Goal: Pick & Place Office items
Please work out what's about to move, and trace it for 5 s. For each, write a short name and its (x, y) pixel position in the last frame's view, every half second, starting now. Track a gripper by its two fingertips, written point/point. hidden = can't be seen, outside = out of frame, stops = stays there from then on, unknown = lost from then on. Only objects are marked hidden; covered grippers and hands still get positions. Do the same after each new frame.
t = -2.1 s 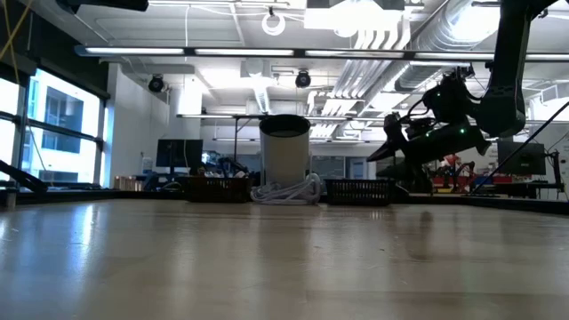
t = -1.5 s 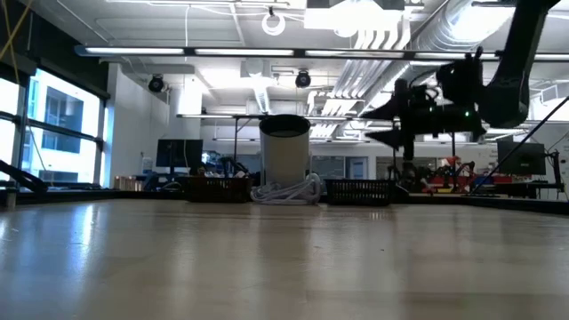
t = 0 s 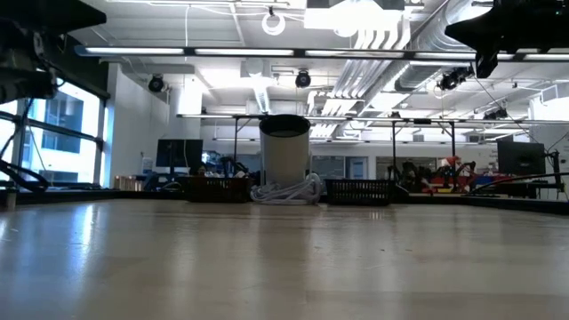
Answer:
robot's left gripper: (108, 14)/(108, 14) (100, 6)/(100, 6) outside (119, 14)/(119, 14) (141, 27)/(141, 27) (119, 19)/(119, 19) outside (116, 15)/(116, 15) (89, 50)/(89, 50) (137, 25)/(137, 25) (152, 57)/(152, 57)
robot's right gripper: (444, 32)/(444, 32) (444, 33)/(444, 33) (444, 36)/(444, 36) (444, 35)/(444, 35) (446, 40)/(446, 40) (461, 26)/(461, 26) (472, 12)/(472, 12) (473, 17)/(473, 17) (473, 17)/(473, 17) (478, 10)/(478, 10) (482, 6)/(482, 6)

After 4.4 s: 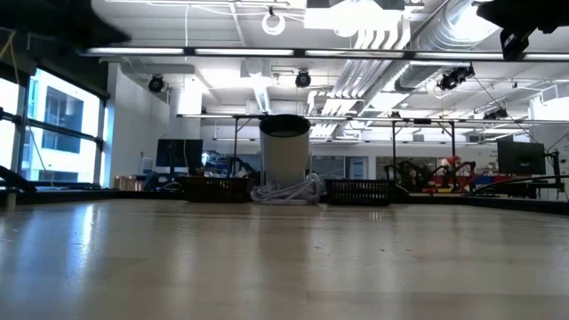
robot's left gripper: (130, 47)/(130, 47) (148, 63)/(148, 63) (155, 63)/(155, 63) (150, 65)/(150, 65) (150, 65)/(150, 65) (149, 76)/(149, 76) (148, 83)/(148, 83) (149, 99)/(149, 99) (150, 124)/(150, 124) (151, 112)/(151, 112) (146, 105)/(146, 105)
robot's right gripper: (476, 12)/(476, 12) (482, 6)/(482, 6) outside outside outside (460, 28)/(460, 28) (452, 72)/(452, 72) (445, 113)/(445, 113) (442, 135)/(442, 135) (442, 136)/(442, 136) (442, 141)/(442, 141)

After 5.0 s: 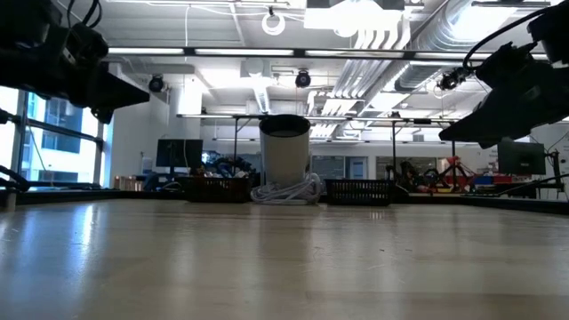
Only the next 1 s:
robot's left gripper: (146, 105)/(146, 105) (143, 118)/(143, 118) (138, 116)/(138, 116)

